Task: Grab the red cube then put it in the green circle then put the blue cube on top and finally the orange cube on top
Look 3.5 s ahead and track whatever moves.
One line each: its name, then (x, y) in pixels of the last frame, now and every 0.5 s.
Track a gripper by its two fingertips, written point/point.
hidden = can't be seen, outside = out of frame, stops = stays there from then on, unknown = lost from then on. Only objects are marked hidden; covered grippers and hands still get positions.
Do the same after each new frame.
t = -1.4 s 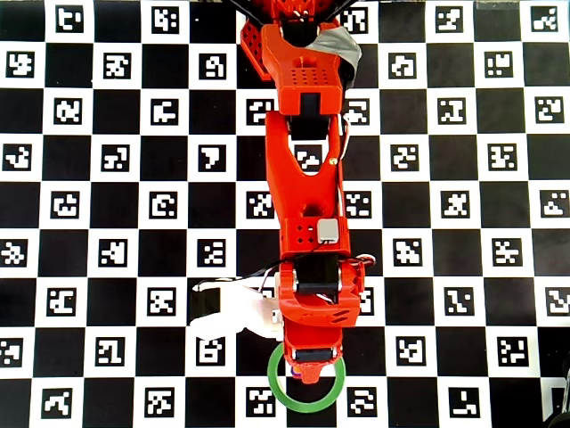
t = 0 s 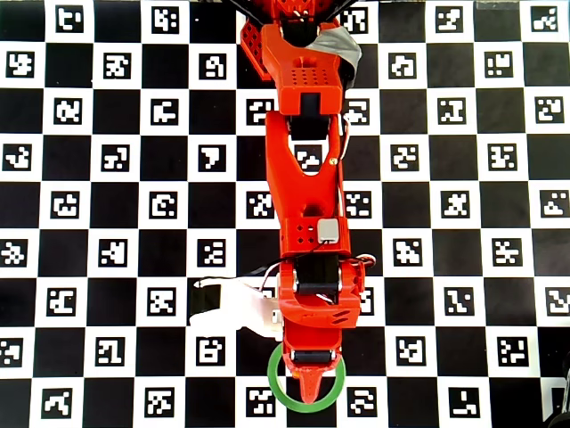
red robot gripper: (308, 402)/(309, 350) (324, 391)/(321, 333) (339, 379)/(333, 317) (339, 313)/(333, 272) (314, 230)/(312, 233) (290, 198)/(287, 195) (292, 184)/(288, 182) (302, 170)/(297, 169)

